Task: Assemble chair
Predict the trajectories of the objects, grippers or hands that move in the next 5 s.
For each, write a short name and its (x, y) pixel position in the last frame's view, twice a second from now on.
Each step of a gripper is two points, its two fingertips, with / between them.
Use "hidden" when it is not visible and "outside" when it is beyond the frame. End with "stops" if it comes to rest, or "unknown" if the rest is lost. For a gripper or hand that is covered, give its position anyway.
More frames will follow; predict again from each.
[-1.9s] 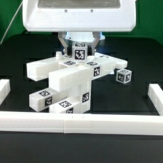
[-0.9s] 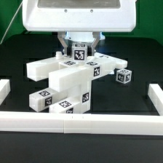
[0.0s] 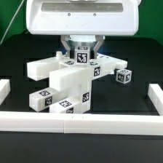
white cube nut with markers: (82, 56) (77, 57) (76, 57) (71, 57) (69, 58) (69, 58) (69, 58) (69, 58) (69, 58) (68, 58) (67, 58)
white chair assembly: (73, 79) (69, 80) (68, 80) (64, 80) stops
gripper: (75, 58)/(89, 59) (68, 61)/(83, 61) (68, 61)/(83, 61) (63, 60)/(78, 62) (57, 60)/(83, 62) (55, 58)/(89, 60) (55, 52)/(89, 52) (55, 53)/(88, 52) (60, 55)/(81, 54) (63, 55)/(77, 55) (60, 54)/(74, 55)

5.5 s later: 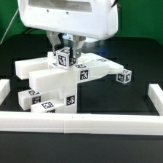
gripper: (61, 54)/(73, 56) (63, 54)/(71, 57) (66, 54)/(69, 58) (65, 53)/(70, 60) (58, 53)/(78, 60) (54, 56)/(83, 59) (52, 57)/(85, 58) (53, 58)/(80, 57) (59, 58)/(74, 57) (61, 57)/(73, 59) (62, 57)/(72, 60)

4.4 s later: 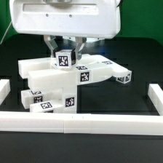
gripper: (60, 57)/(73, 59) (62, 57)/(72, 60) (64, 57)/(71, 60) (64, 54)/(77, 62) (59, 55)/(84, 62) (54, 56)/(87, 59) (51, 58)/(84, 57) (52, 58)/(78, 56) (58, 58)/(72, 57) (58, 57)/(72, 58) (61, 56)/(73, 59)

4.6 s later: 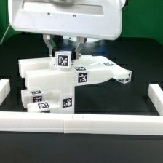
white cube nut with markers: (63, 60) (63, 60) (62, 60) (61, 60) (61, 60) (61, 60) (61, 60) (61, 60) (58, 60) stops
gripper: (58, 57)/(72, 58) (61, 56)/(73, 59) (61, 55)/(68, 59) (61, 55)/(65, 60) (55, 54)/(72, 62) (49, 55)/(76, 61) (44, 57)/(77, 59) (42, 59)/(75, 57) (50, 58)/(65, 57) (50, 58)/(64, 58) (51, 57)/(64, 60)

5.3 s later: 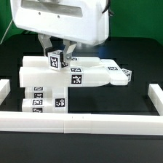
white chair assembly: (63, 81) (62, 81) stops
gripper: (52, 57)/(63, 60) (56, 58)/(62, 61) (52, 56)/(69, 63) (46, 57)/(75, 62) (43, 59)/(76, 61) (42, 61)/(76, 61) (51, 61)/(66, 61) (51, 61)/(66, 61) (52, 60)/(65, 62) (55, 60)/(64, 63) (60, 59)/(63, 63)

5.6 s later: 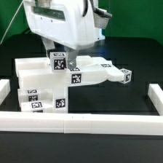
white cube nut with markers: (59, 62) (59, 62) (59, 62) (59, 62) (56, 62) (54, 62) (54, 62) (55, 62) stops
gripper: (53, 59)/(70, 66) (46, 59)/(74, 64) (43, 61)/(76, 62) (39, 62)/(73, 60) (45, 61)/(64, 60) (47, 61)/(62, 61) (49, 60)/(61, 62) (51, 60)/(60, 63) (54, 60)/(57, 64) (53, 58)/(59, 66) (47, 58)/(67, 66)

